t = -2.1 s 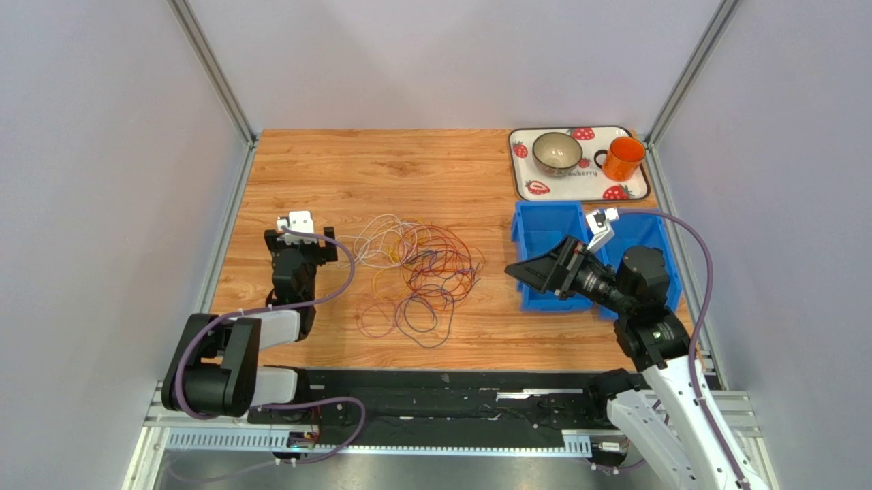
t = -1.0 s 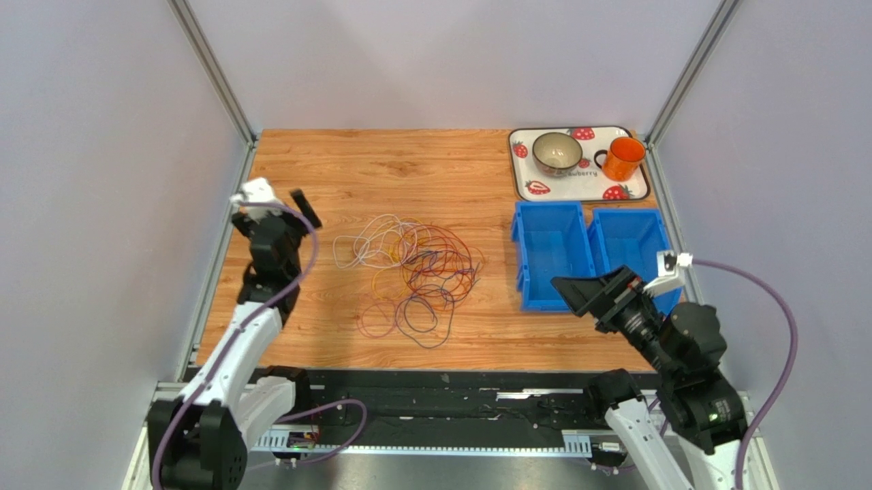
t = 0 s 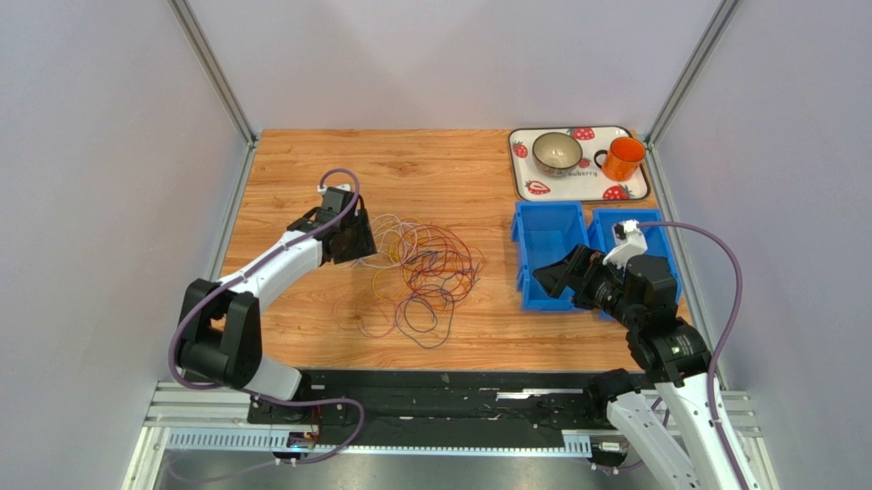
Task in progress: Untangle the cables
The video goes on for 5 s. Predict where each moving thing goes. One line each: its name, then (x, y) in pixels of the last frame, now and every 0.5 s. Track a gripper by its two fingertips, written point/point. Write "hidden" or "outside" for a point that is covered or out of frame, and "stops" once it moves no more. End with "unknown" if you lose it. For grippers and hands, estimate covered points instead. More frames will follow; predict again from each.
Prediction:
thin pink-red cable: (428, 259) (428, 259) (420, 229) (412, 189) (427, 243) (436, 252) (440, 255) (441, 255) (444, 253) (471, 221) (542, 150)
robot's left gripper: (353, 256)/(373, 250) (374, 255)/(384, 253) (377, 154)/(377, 154) (353, 108)/(353, 108) (394, 203)/(394, 203) (424, 218)/(424, 218) (432, 220)/(432, 220) (436, 218)/(436, 218) (422, 214)/(437, 220) (364, 232)/(395, 238) (337, 270)/(368, 275)
robot's right gripper: (534, 272)/(564, 278) (533, 277)/(562, 283) (529, 277)/(558, 281) (535, 277)/(562, 280) (533, 278)/(558, 279) (499, 260)/(521, 256) (459, 263)/(484, 250) (455, 253)/(464, 249) (455, 244)/(455, 244) (504, 167)/(504, 167) (568, 137)/(568, 137)

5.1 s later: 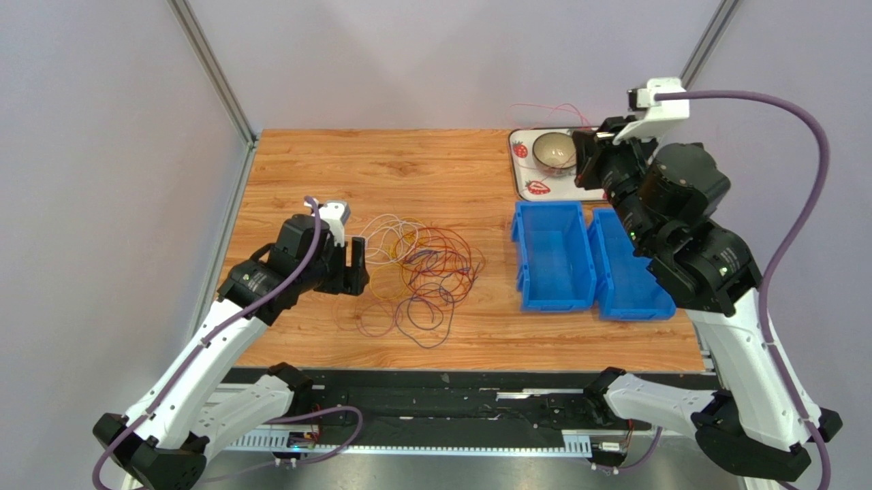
thin pink-red cable: (549, 143) (559, 173) (558, 199) (552, 235) (553, 253) (554, 263) (549, 270) stops
robot's left gripper: (336, 274)/(367, 278) (335, 277)/(365, 281) (335, 278)/(365, 281) (336, 278)/(365, 282) (338, 278)/(367, 282) (338, 278)/(367, 282) (341, 278)/(368, 281) (366, 285)/(390, 286) (383, 282)/(403, 280) (389, 284)/(405, 281) (396, 280)/(406, 278)
robot's right gripper: (579, 132)/(579, 132) (622, 133)/(622, 133) (599, 152)/(599, 152) (592, 194)/(592, 194) (577, 226)/(577, 226) (560, 228)/(589, 236) (557, 230)/(586, 240) (537, 246)/(563, 256) (529, 253)/(555, 262) stops

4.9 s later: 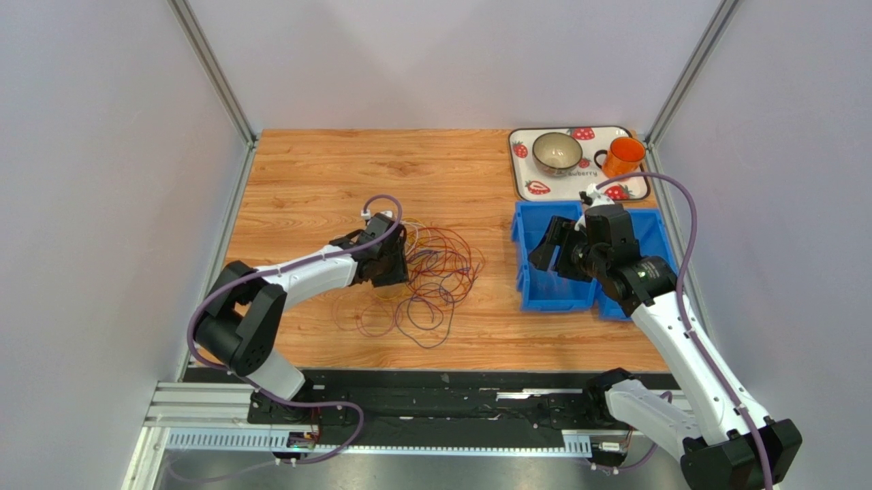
red cable: (439, 265) (439, 265) (429, 252) (396, 124) (431, 237) (445, 276) stops
robot's left gripper: (394, 281)/(407, 278) (402, 275)/(402, 275) (390, 205)/(390, 205) (340, 57)/(340, 57) (415, 199)/(415, 199) (416, 249)/(416, 249) (420, 263)/(420, 263) (416, 266)/(416, 266) stops
robot's right gripper: (530, 257)/(556, 264) (530, 260)/(556, 266) (530, 259)/(555, 265) (532, 258)/(556, 264) (536, 258)/(561, 262) (527, 264)/(550, 268) (501, 287)/(524, 289) (483, 294)/(506, 293) (470, 294)/(491, 292) (477, 293)/(499, 290) (479, 291)/(503, 288)

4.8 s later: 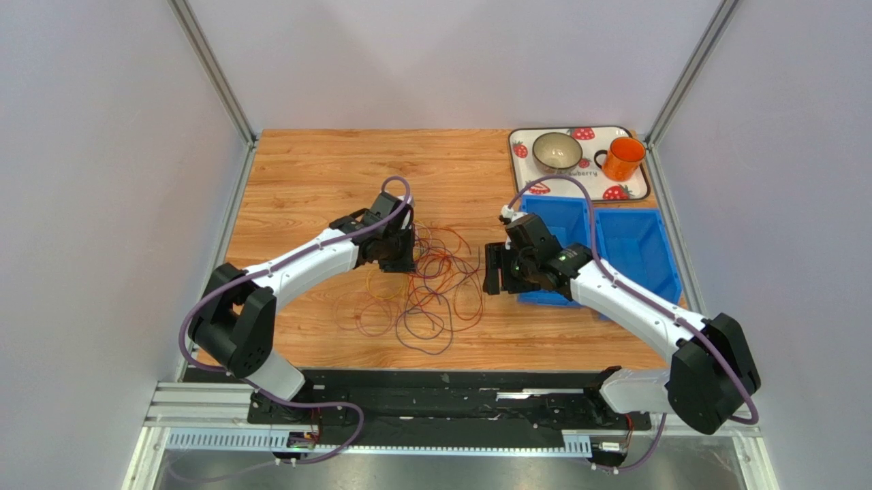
red cable: (441, 278) (441, 278) (441, 278) (441, 276) (458, 260) (489, 241) (555, 173) (538, 229) (533, 250) (535, 259) (540, 264)
robot's left gripper: (414, 271)/(414, 271) (413, 271)/(413, 271) (412, 271)/(412, 271) (411, 269)/(411, 269) (371, 261)/(401, 264) (330, 278)/(362, 285) stops
robot's right gripper: (485, 289)/(508, 286) (471, 291)/(495, 287) (475, 289)/(481, 288) (475, 285)/(475, 285) (486, 230)/(486, 230) (535, 171)/(535, 171) (614, 80)/(614, 80) (615, 133)/(615, 133) (596, 180)/(596, 180) (595, 183)/(595, 183) (620, 193)/(620, 193)

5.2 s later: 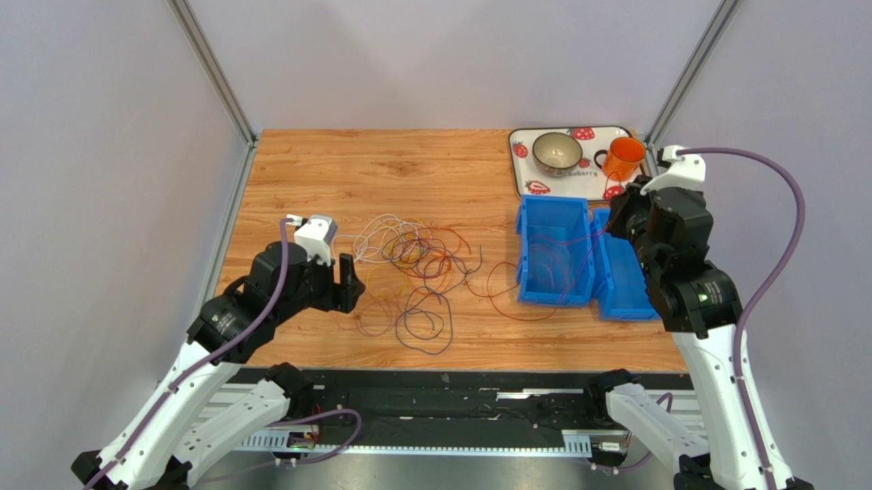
red cable: (540, 267) (527, 272) (515, 281) (508, 284) (512, 278) (511, 279) (511, 279) (511, 279) (511, 279) (513, 276) (520, 268)
robot's right gripper: (614, 198)/(614, 198) (588, 194)/(588, 194) (559, 205)/(559, 205) (546, 233)/(550, 234) (540, 213)/(562, 217) (481, 266)/(501, 264) (469, 282)/(486, 277) (464, 290)/(478, 286) (461, 286)/(473, 283) (469, 288)/(469, 288) (481, 269)/(481, 269)

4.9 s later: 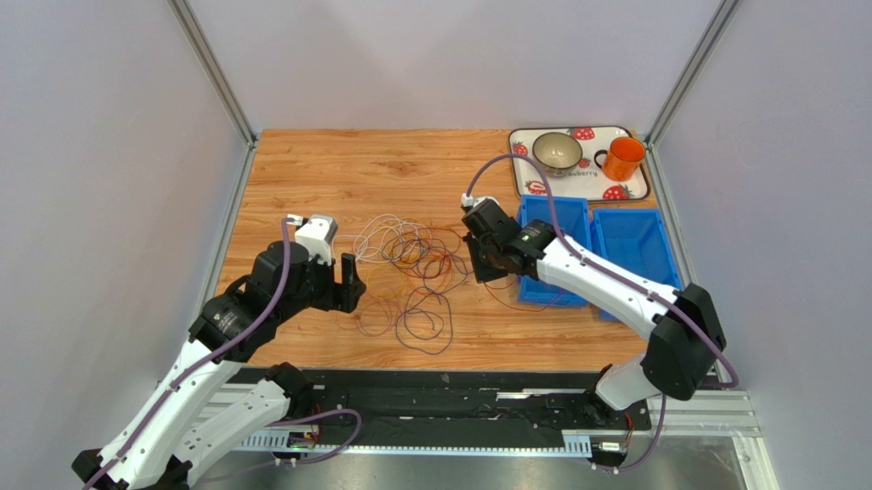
red cable: (518, 270) (538, 258) (550, 255) stops
robot's left gripper: (332, 279)/(365, 286) (326, 277)/(363, 284) (329, 277)/(367, 285) (335, 279)/(371, 288) (336, 280)/(371, 289) (341, 281)/(376, 290) (370, 298)/(397, 301) (367, 307)/(393, 308) (366, 322)/(392, 323) (369, 326)/(394, 330) (358, 328)/(382, 332)
robot's right gripper: (480, 274)/(480, 274) (513, 229)/(513, 229) (538, 221)/(538, 221) (530, 228)/(530, 228) (536, 226)/(552, 228) (513, 232)/(530, 233) (500, 268)/(516, 268) (496, 278)/(511, 277) (496, 282)/(511, 281) stops

